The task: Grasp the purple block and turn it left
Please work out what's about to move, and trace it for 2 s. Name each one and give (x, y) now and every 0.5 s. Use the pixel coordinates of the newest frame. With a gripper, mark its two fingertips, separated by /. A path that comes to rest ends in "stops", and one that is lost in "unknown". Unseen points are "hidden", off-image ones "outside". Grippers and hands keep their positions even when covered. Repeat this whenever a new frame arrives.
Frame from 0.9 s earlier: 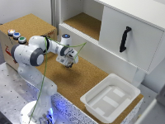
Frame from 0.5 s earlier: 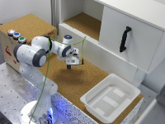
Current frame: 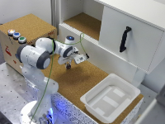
gripper: (70, 63)/(67, 64) (69, 60)/(66, 62) (70, 58)/(67, 60) (70, 56)/(64, 59) (70, 55)/(63, 58)

